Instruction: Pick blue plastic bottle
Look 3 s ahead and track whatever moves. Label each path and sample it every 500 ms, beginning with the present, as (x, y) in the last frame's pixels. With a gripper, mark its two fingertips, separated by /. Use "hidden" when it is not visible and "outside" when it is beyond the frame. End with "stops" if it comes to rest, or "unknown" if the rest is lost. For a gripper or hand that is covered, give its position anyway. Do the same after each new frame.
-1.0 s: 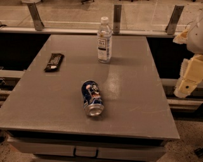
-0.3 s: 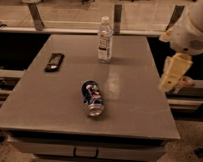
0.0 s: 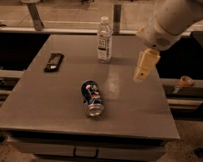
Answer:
clear plastic bottle with white cap: (105, 41) (105, 41) (105, 41) (105, 41) (105, 41) (103, 42) (99, 43)
robot gripper: (137, 80)/(137, 34) (117, 70)/(121, 30) (108, 62)/(115, 29) (104, 58)/(111, 30) (99, 55)/(106, 31) (95, 51)/(101, 32) (92, 49)/(97, 37)

